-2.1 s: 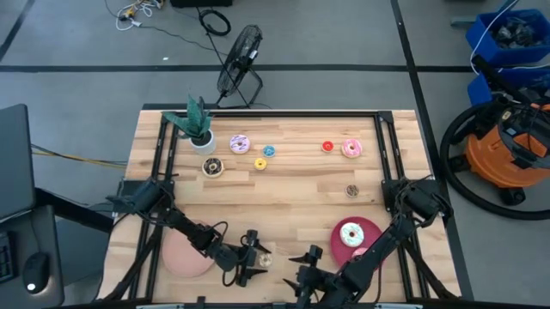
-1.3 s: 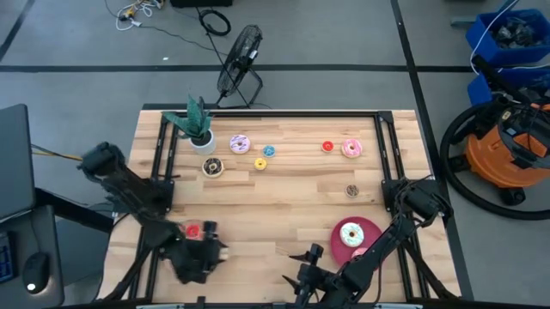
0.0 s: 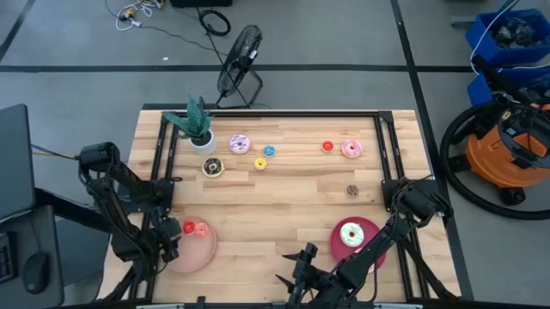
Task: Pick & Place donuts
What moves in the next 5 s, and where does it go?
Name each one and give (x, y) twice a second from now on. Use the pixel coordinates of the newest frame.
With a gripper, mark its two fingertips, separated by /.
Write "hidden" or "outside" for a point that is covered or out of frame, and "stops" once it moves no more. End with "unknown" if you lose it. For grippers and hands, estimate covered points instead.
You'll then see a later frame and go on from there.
small chocolate sprinkled donut: (352, 191) (352, 191) (352, 191) hidden hidden hidden hidden hidden hidden hidden (285, 240)
robot's left gripper: (174, 222)/(179, 237) (182, 224)/(186, 244) (205, 215)/(210, 234) (217, 208)/(224, 227) stops
robot's right gripper: (276, 275)/(282, 256) (285, 268)/(293, 249) (327, 225)/(340, 214) (339, 199)/(356, 192) (341, 187)/(359, 183) (338, 189)/(351, 184) (331, 191)/(337, 188) (324, 218)/(327, 214) (342, 238)/(345, 234) (319, 241)/(321, 236) (278, 240)/(280, 235)

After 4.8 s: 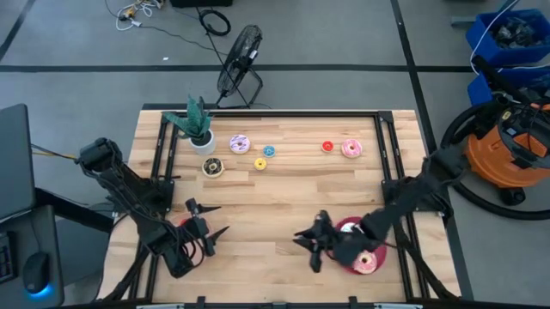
small chocolate sprinkled donut: (299, 238) (264, 244) (259, 251) (257, 251) (256, 251) hidden hidden hidden (231, 240) (226, 244) hidden
robot's left gripper: (221, 207)/(228, 226) (226, 221)/(228, 241) (233, 236)/(230, 256) (241, 237)/(236, 258) (240, 235)/(236, 255) (222, 228)/(219, 247) (221, 227)/(220, 247) (229, 227)/(229, 246) (237, 230)/(236, 248) (230, 240)/(228, 252) (204, 236)/(203, 248)
robot's right gripper: (292, 240)/(294, 235) (258, 247)/(259, 242) (253, 255)/(253, 249) (252, 252)/(253, 245) (244, 256)/(245, 250) (224, 245)/(224, 240) (223, 240)/(226, 221) (262, 258)/(269, 240) (271, 272)/(279, 254) stops

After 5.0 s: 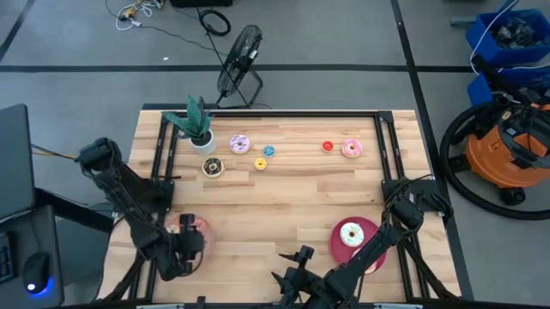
robot's left gripper: (204, 236)/(203, 248) (203, 225)/(204, 244) (217, 224)/(218, 246) (248, 211)/(247, 231) (251, 183)/(254, 201) (251, 181)/(254, 199) (251, 181)/(254, 199) (251, 186)/(253, 204) stops
robot's right gripper: (272, 272)/(279, 254) (273, 271)/(280, 254) (307, 241)/(316, 226) (313, 201)/(323, 187) (340, 165)/(351, 156) (342, 152)/(353, 144) (344, 153)/(352, 147) (344, 153)/(351, 147) (344, 154)/(345, 153) (345, 199)/(345, 198) (369, 241)/(370, 240)

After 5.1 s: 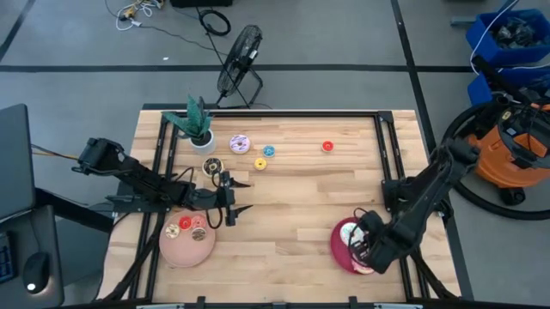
small yellow donut: (260, 163) (260, 163) (260, 163) (260, 163) (260, 163) (260, 163) (260, 163) (260, 163) (255, 168) (233, 199) (190, 236)
robot's left gripper: (251, 186)/(253, 205) (251, 186)/(253, 205) (253, 183)/(256, 201) (235, 162)/(240, 178) (206, 168)/(213, 183) (253, 161)/(255, 176) (260, 153)/(264, 168) (262, 159)/(265, 172) (259, 159)/(260, 169) (238, 196)/(238, 207) (187, 231)/(189, 242)
robot's right gripper: (369, 241)/(370, 241) (365, 245)/(375, 239) (316, 233)/(325, 219) (285, 223)/(294, 210) (287, 220)/(297, 209) (287, 220)/(297, 209) (287, 221)/(297, 210) (288, 222)/(298, 211) (288, 222)/(298, 211) (288, 222)/(298, 210) (283, 215)/(293, 204)

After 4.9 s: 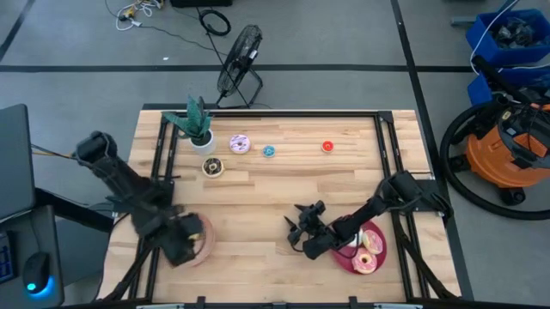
small yellow donut: (194, 234) (171, 245) hidden (168, 245) stops
small red donut: (327, 146) (327, 146) (327, 146) (327, 146) (327, 146) (327, 146) hidden hidden hidden (289, 173) (261, 208)
robot's left gripper: (192, 229)/(195, 240) (171, 241)/(174, 251) (168, 239)/(173, 252) (180, 219)/(187, 238) (214, 203)/(221, 221) (244, 190)/(247, 209) (246, 174)/(251, 192) (248, 174)/(253, 192) (248, 177)/(252, 195) (235, 183)/(240, 201) (229, 198)/(232, 217)
robot's right gripper: (284, 216)/(294, 205) (278, 215)/(287, 203) (276, 217)/(286, 205) (276, 220)/(286, 207) (284, 212)/(293, 199) (308, 167)/(316, 154) (324, 147)/(336, 139) (320, 147)/(332, 139) (319, 151)/(327, 145) (292, 170)/(294, 166) (257, 211)/(257, 207)

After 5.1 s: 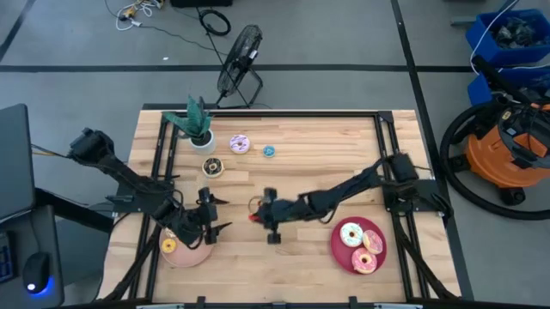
small red donut: (254, 217) (250, 230) (252, 236) (253, 237) (253, 239) (253, 242) (241, 244) (201, 249) hidden hidden hidden
robot's left gripper: (229, 203)/(232, 222) (240, 222)/(241, 242) (244, 222)/(245, 241) (249, 229)/(247, 248) (258, 233)/(257, 253) (260, 234)/(259, 250) (251, 239)/(249, 248) (197, 251)/(197, 257) (185, 239)/(186, 243) (185, 234)/(188, 245) (195, 227)/(199, 243)
robot's right gripper: (252, 219)/(252, 215) (248, 233)/(247, 228) (250, 241)/(250, 232) (256, 245)/(256, 225) (282, 248)/(287, 228) (283, 252)/(290, 232) (282, 249)/(289, 229) (271, 240)/(278, 221) (265, 243)/(270, 223) (266, 244)/(271, 223) (270, 247)/(273, 226)

